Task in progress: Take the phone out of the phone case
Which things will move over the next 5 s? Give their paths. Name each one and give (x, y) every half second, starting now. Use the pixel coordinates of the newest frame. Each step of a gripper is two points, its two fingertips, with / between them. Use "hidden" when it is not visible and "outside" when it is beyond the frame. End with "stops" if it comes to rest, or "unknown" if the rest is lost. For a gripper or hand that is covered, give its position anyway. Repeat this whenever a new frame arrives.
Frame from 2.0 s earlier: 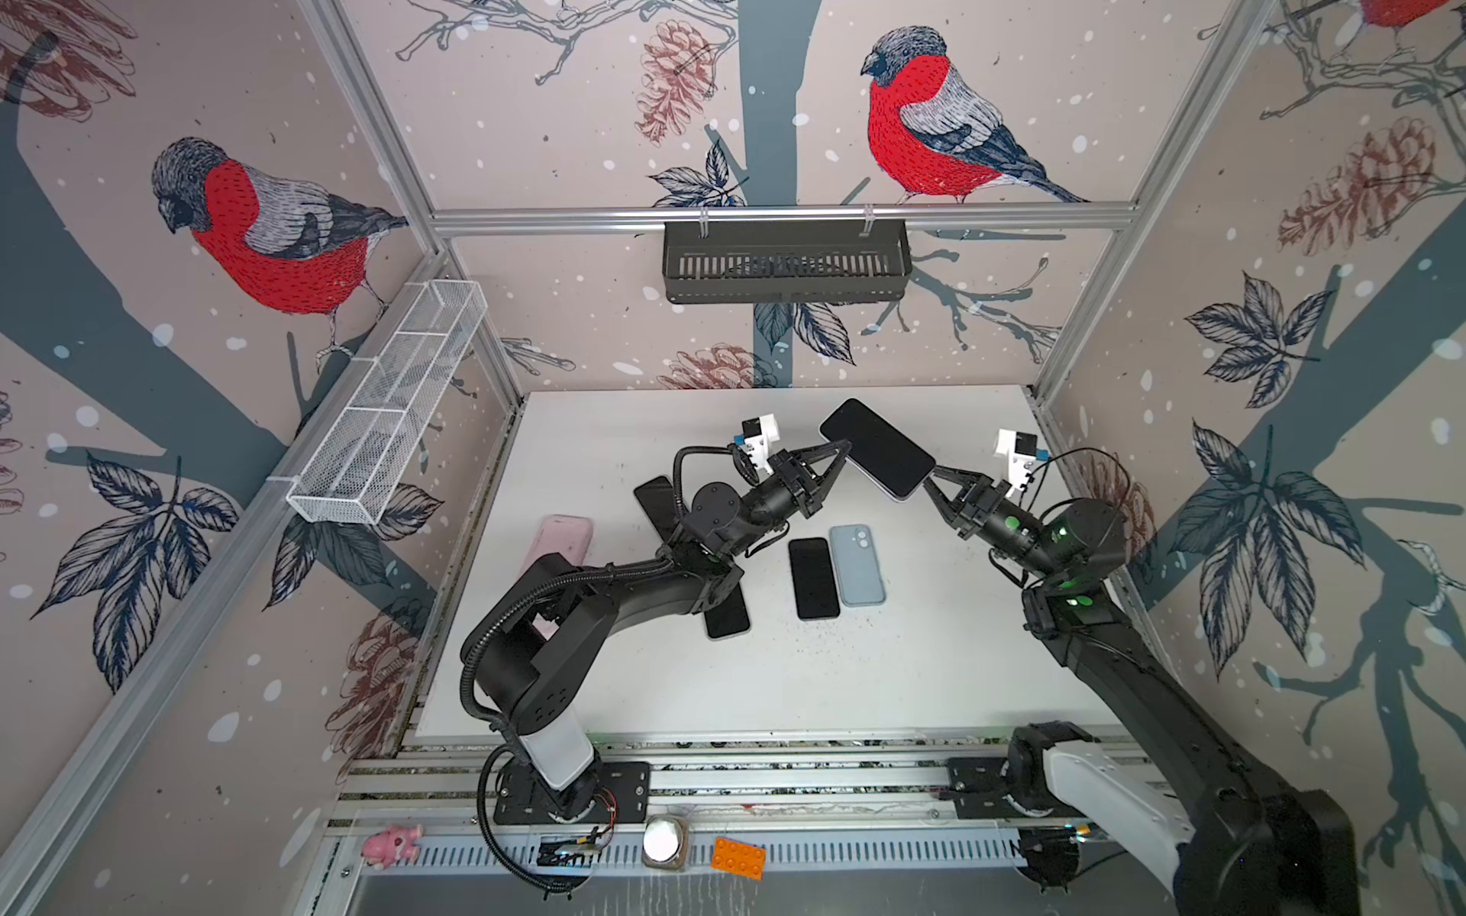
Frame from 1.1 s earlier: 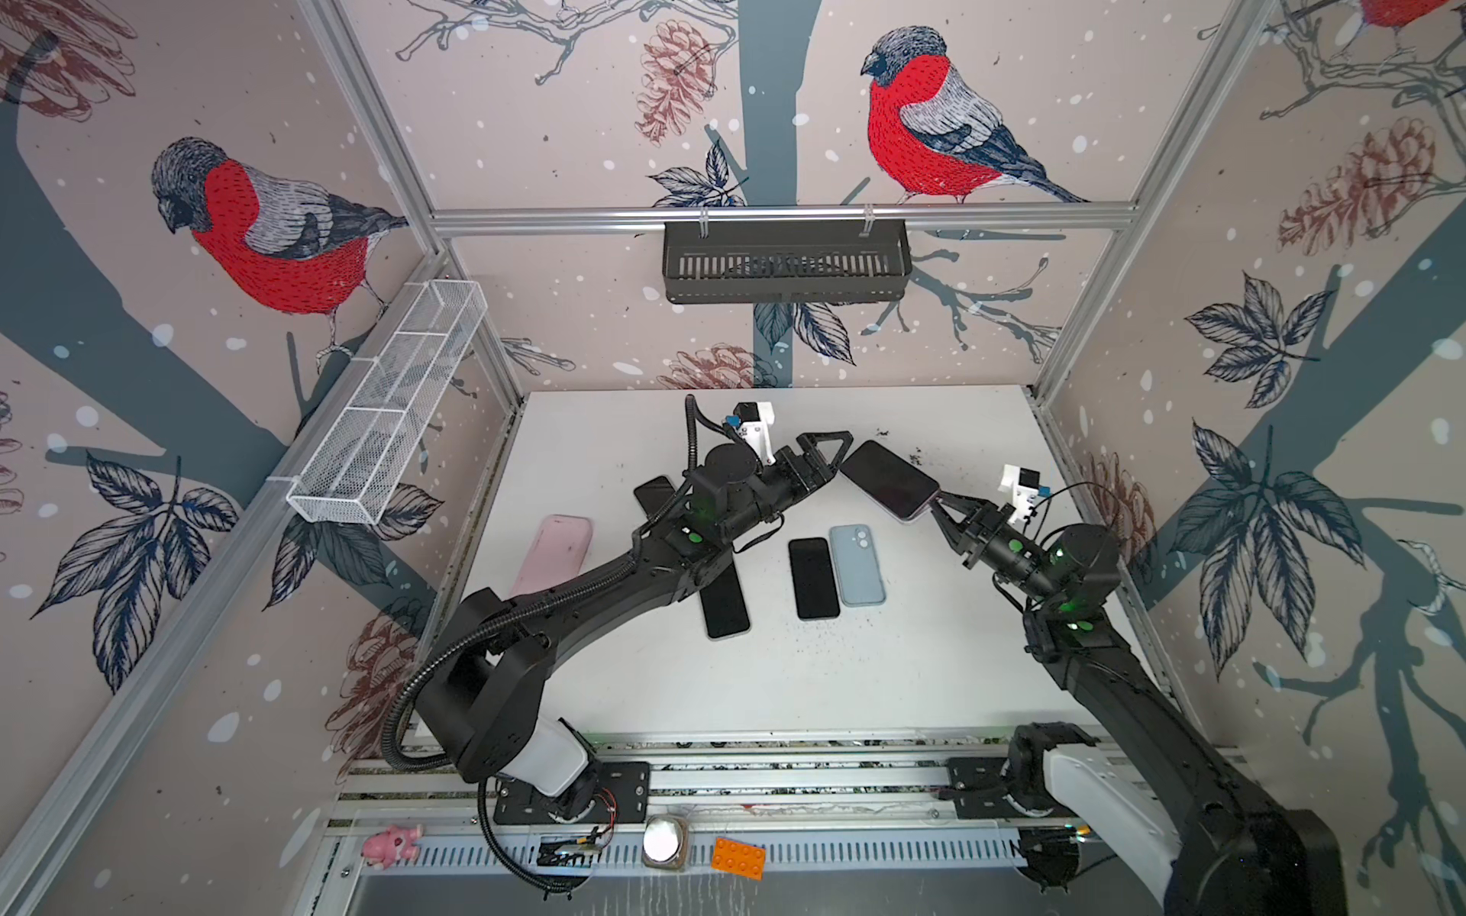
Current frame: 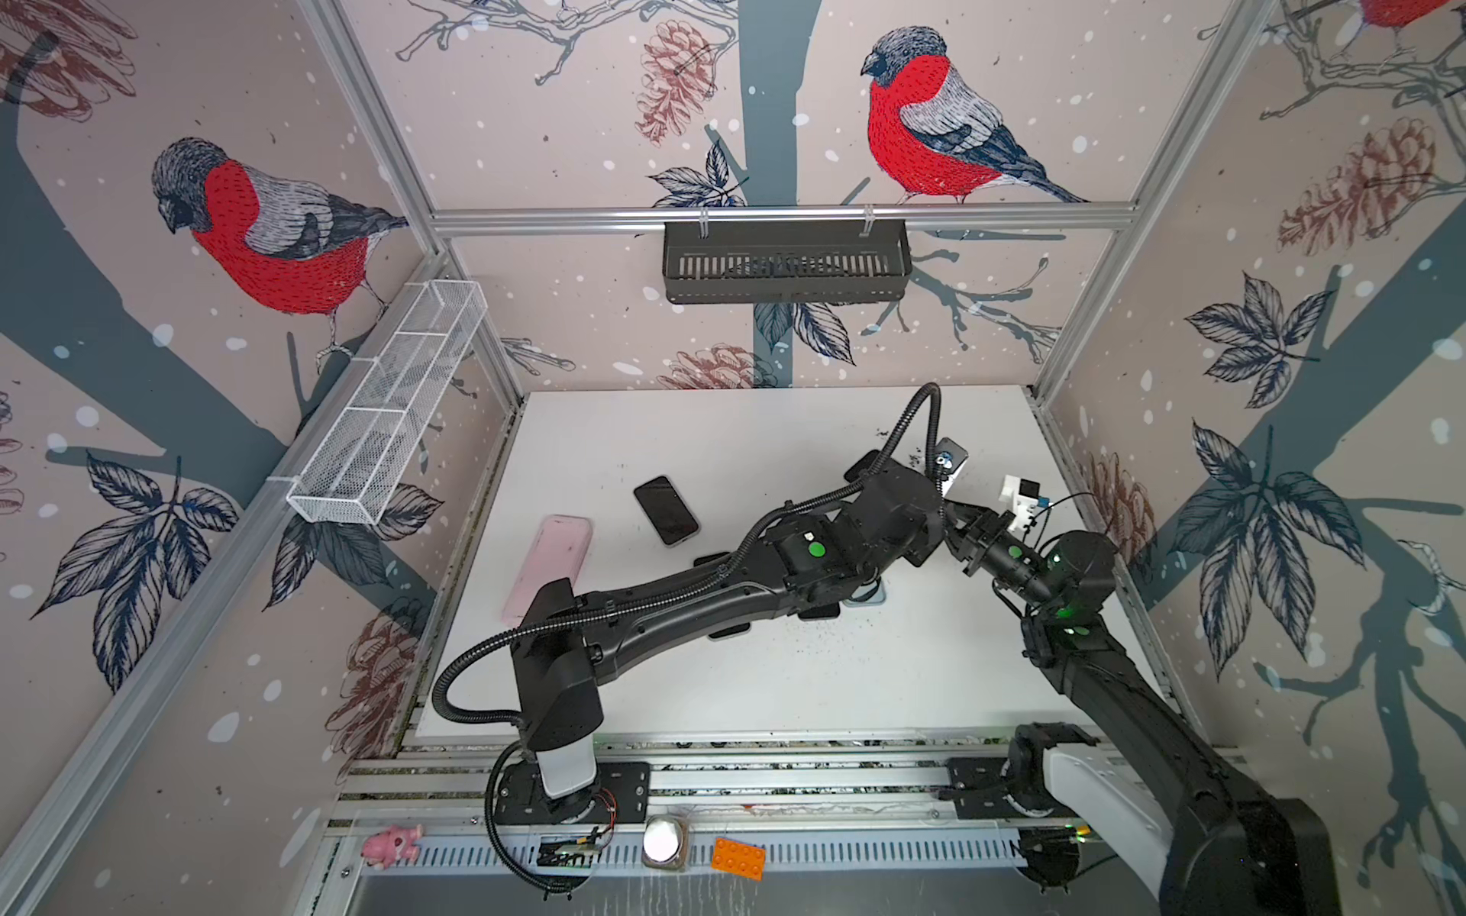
black phone: (891, 485) (891, 485) (897, 491) (901, 501) hidden (863, 485) (824, 482) (808, 493) (804, 497) hidden hidden
light blue phone case: (891, 485) (891, 485) (897, 491) hidden hidden (906, 497) (894, 496) (869, 489) (852, 480) stops
robot's left gripper: (914, 478)/(947, 505) (914, 487)/(941, 512) (904, 487)/(926, 506) (907, 495)/(914, 502) (898, 499)/(902, 504) (882, 487)/(887, 492) (824, 476)/(828, 481) (808, 494)/(810, 498) (807, 499)/(808, 504) (808, 508)/(809, 512) (808, 501)/(811, 519)
robot's right gripper: (929, 499)/(929, 502) (930, 500)/(929, 502) (930, 500)/(929, 502) (931, 499)/(930, 501) (927, 505)/(926, 508) (925, 520)/(925, 523) (926, 515)/(926, 518) (899, 508)/(899, 511) (880, 498)/(880, 501) (869, 498)/(869, 501) (863, 491)/(863, 507)

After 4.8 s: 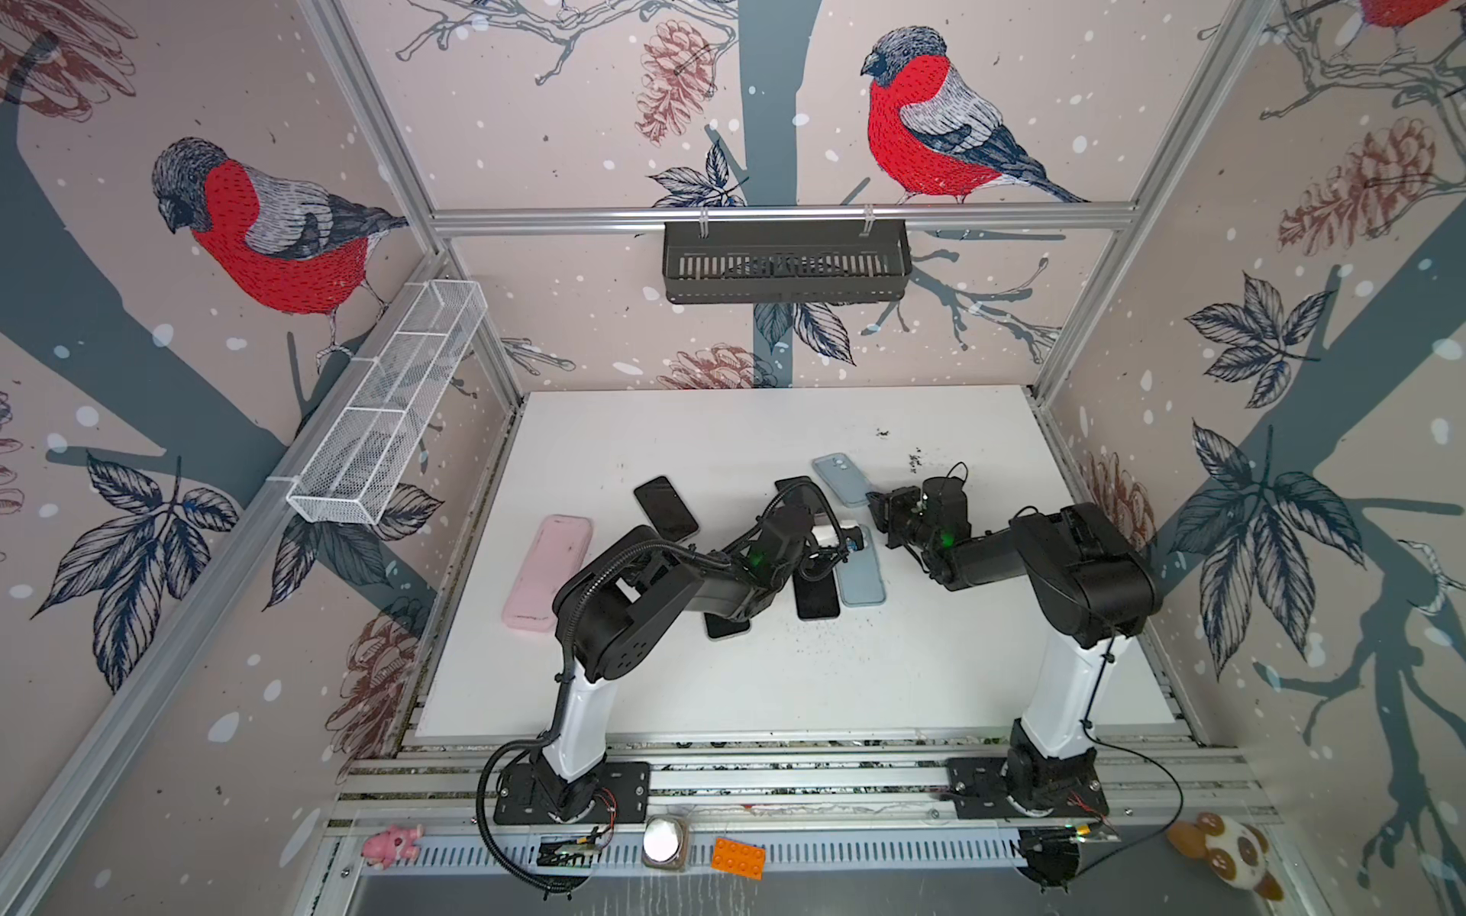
robot's left gripper: (809, 506)/(810, 514) (805, 490)/(812, 526) (804, 483)/(815, 529) (799, 483)/(812, 528) (804, 477)/(818, 525) (780, 434)/(825, 474) (699, 478)/(758, 486) (671, 511)/(730, 508) (692, 564)/(749, 563) (693, 587)/(749, 585) (690, 590)/(744, 585)
robot's right gripper: (866, 495)/(866, 500) (860, 484)/(860, 512) (864, 475)/(868, 513) (874, 477)/(881, 515) (884, 480)/(892, 517) (876, 467)/(885, 477) (871, 482)/(878, 485) (854, 487)/(861, 489) (867, 451)/(906, 465) (850, 481)/(899, 478) (851, 507)/(900, 492)

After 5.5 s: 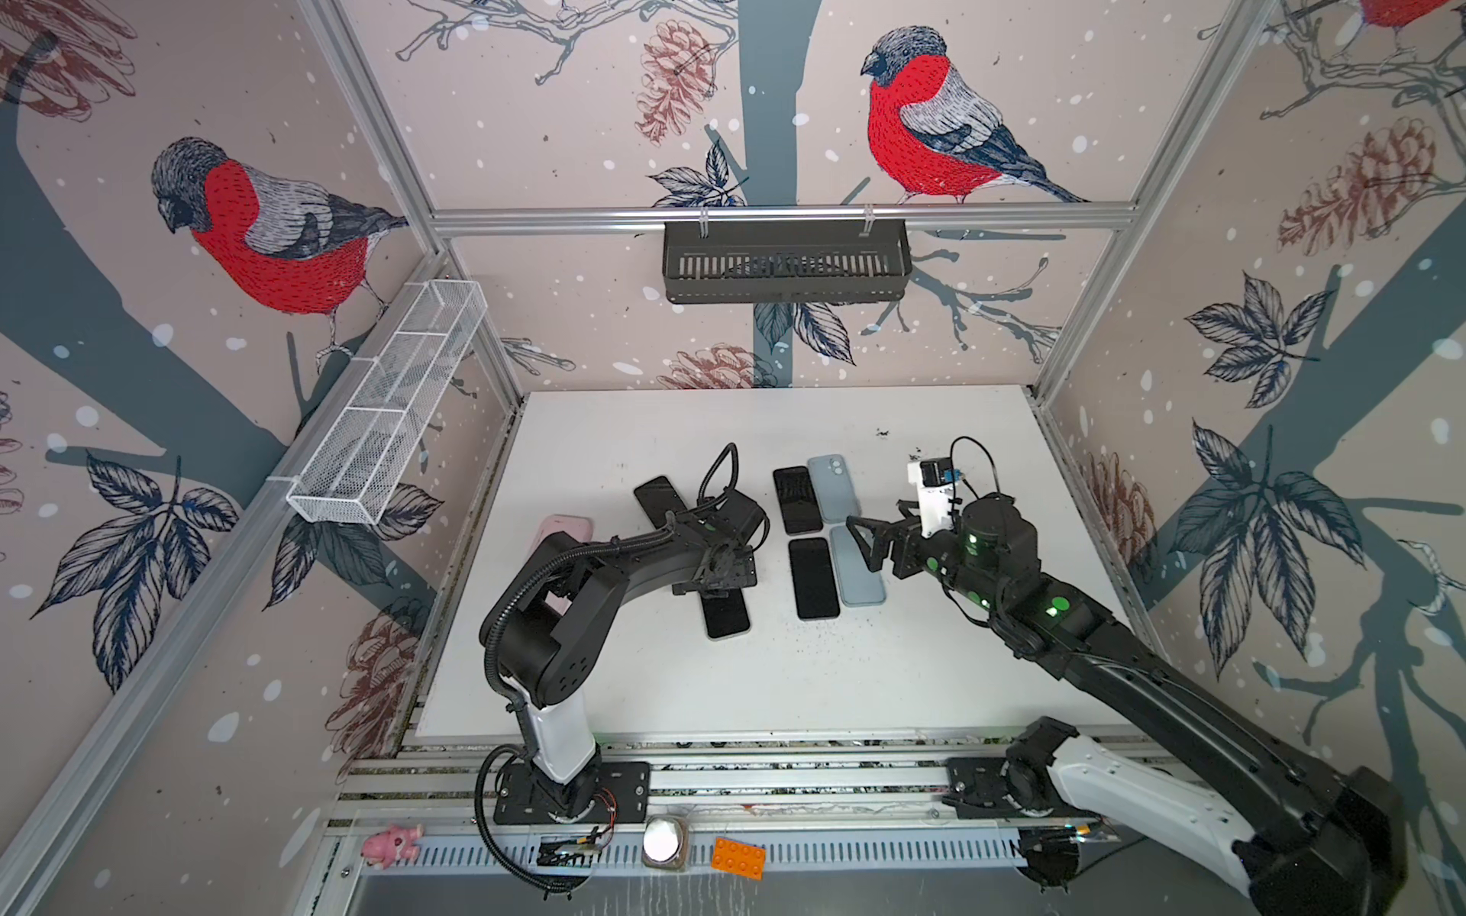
black phone in white case: (722, 595) (725, 590) (741, 584) (749, 582) (749, 582) (749, 582) (745, 584) (741, 587) (733, 591) (739, 589) (745, 586)
robot's left gripper: (690, 581)/(740, 575) (700, 575)/(735, 570) (705, 581)/(745, 577) (717, 560)/(771, 562) (721, 566)/(774, 574) (727, 557)/(776, 567) (734, 559)/(775, 565) (724, 562)/(764, 568) (720, 562)/(760, 566) (727, 560)/(767, 563) (734, 560)/(773, 563)
robot's right gripper: (848, 521)/(896, 506) (836, 552)/(879, 537) (814, 582)/(850, 563) (836, 564)/(875, 547) (846, 569)/(885, 553) (848, 567)/(888, 555) (848, 568)/(887, 557) (839, 580)/(876, 570) (822, 595)/(856, 583) (800, 618)/(831, 604) (762, 614)/(785, 604)

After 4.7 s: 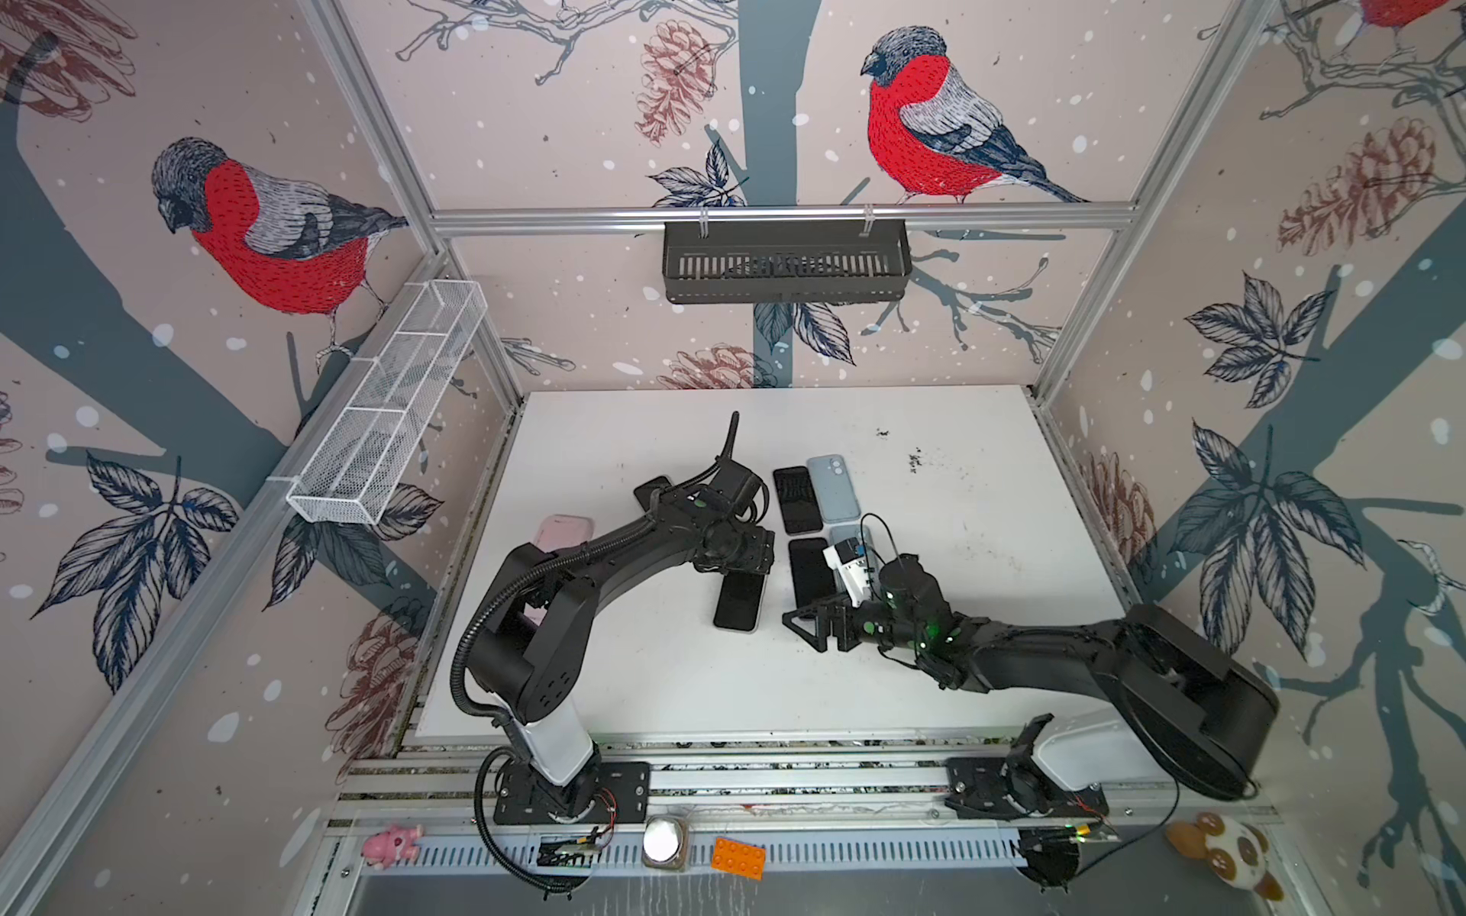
black phone in white case: (742, 589) (747, 584) (753, 580) (774, 564) (820, 532) (854, 508) (825, 549) (816, 564) (810, 564) (809, 560) (799, 509)
robot's left gripper: (731, 558)/(771, 561) (735, 561)/(775, 564) (738, 557)/(778, 560) (744, 532)/(795, 535) (753, 506)/(797, 526) (790, 510)/(811, 561) (799, 516)/(805, 570) (796, 532)/(797, 570) (799, 550)/(799, 565) (798, 556)/(798, 563) (786, 480)/(790, 485)
robot's right gripper: (784, 621)/(812, 608) (753, 607)/(774, 599) (750, 598)/(757, 596) (768, 577)/(771, 577) (854, 521)/(857, 520) (858, 524)/(861, 520) (832, 566)/(832, 560) (826, 579)/(825, 573) (818, 579)/(818, 572) (820, 581)/(820, 556) (860, 499)/(893, 466)

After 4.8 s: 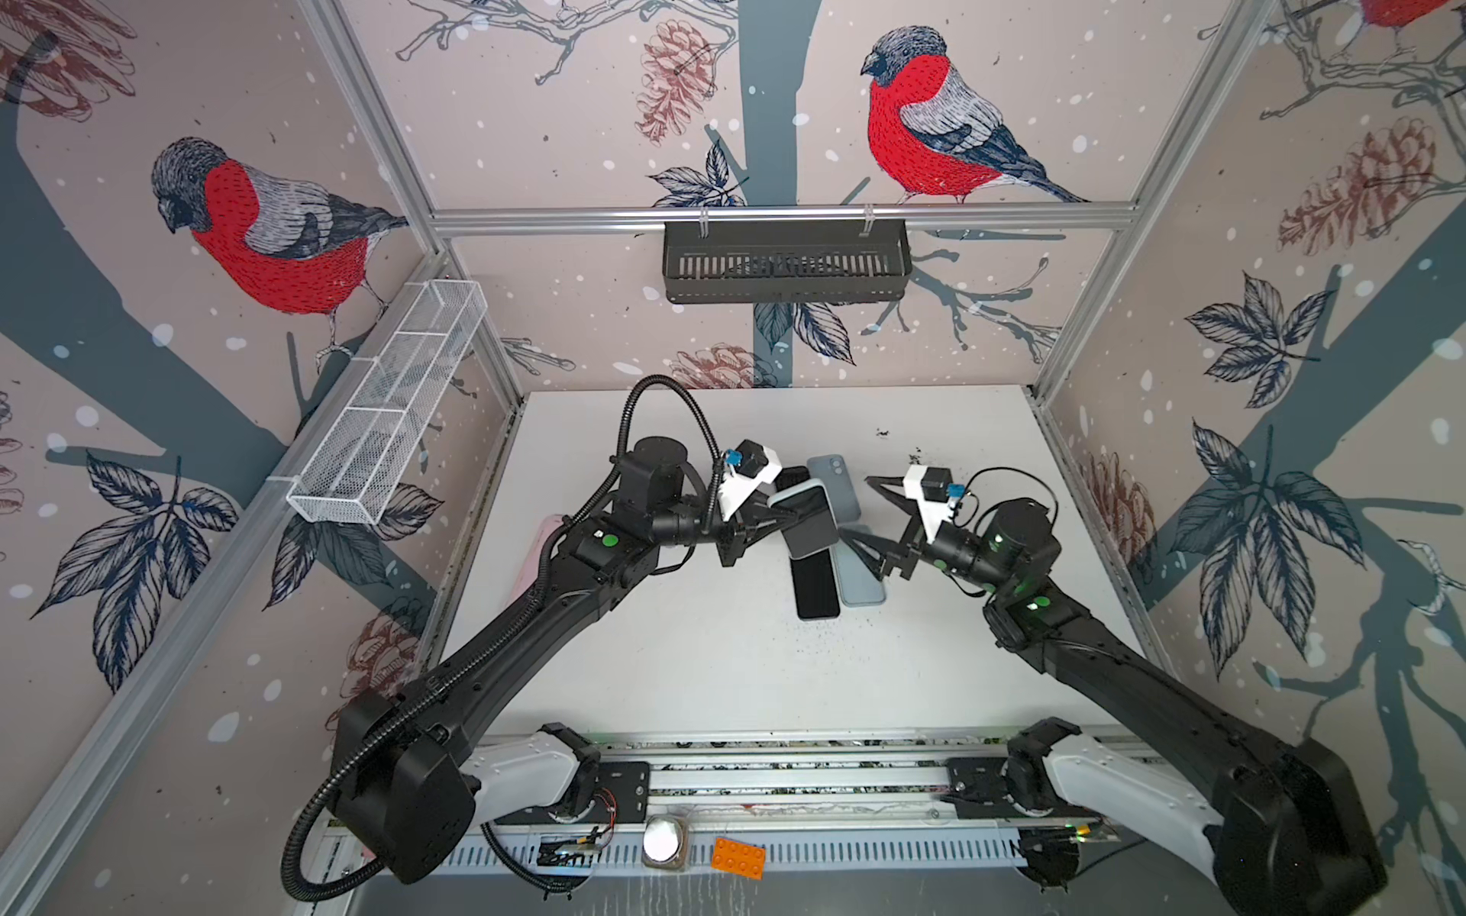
black phone in white case: (804, 518) (790, 491) (793, 498) (792, 509) (792, 519) stops
robot's left gripper: (793, 511)/(795, 517) (769, 481)/(772, 481) (775, 492)/(775, 490) (771, 515)/(770, 513) (775, 524)/(774, 521) (774, 526)/(773, 524) (774, 526)/(773, 524) (775, 526)/(774, 523) (781, 526)/(780, 524) stops
robot's right gripper: (839, 531)/(866, 483) (887, 520)/(912, 495) (877, 550)/(888, 538) (872, 552)/(871, 544) (855, 555)/(852, 548) (848, 556)/(845, 551) (842, 559)/(839, 556) (840, 560)/(839, 558) (844, 574)/(844, 570) (852, 568)/(853, 562) (873, 556)/(884, 533)

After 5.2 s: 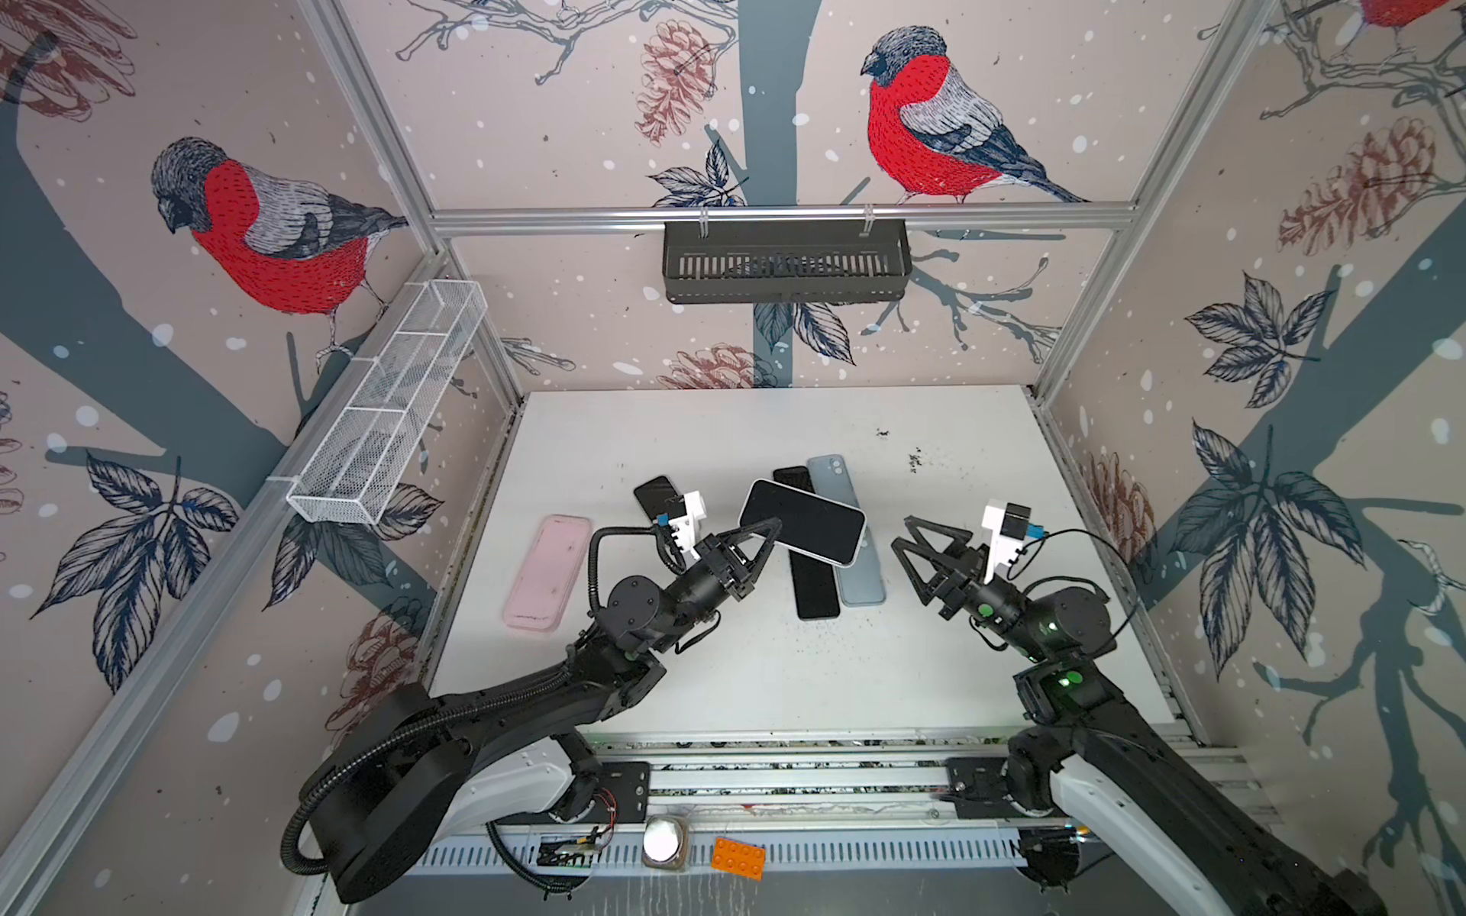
black phone in white case: (802, 522) (813, 536) (813, 536) (813, 536) (817, 529) (823, 509) (824, 489) (818, 469) (820, 463) (824, 468) (822, 476)
robot's left gripper: (781, 525)/(780, 523) (790, 535)/(790, 533) (793, 536)/(793, 534) (793, 535)/(793, 534) (793, 532)/(793, 531) (805, 513)/(805, 512) (806, 494)/(807, 493) (801, 475)/(800, 474) (800, 472)/(799, 472) (797, 467)/(796, 467) (808, 489)/(806, 487)
robot's right gripper: (894, 541)/(906, 522) (881, 531)/(880, 520) (873, 536)/(872, 530) (874, 534)/(873, 532) (875, 529)/(874, 528) (887, 504)/(884, 504) (881, 479)/(877, 481) (877, 452)/(874, 455) (882, 437)/(879, 439) (927, 424)/(907, 436) (922, 485)/(917, 489)

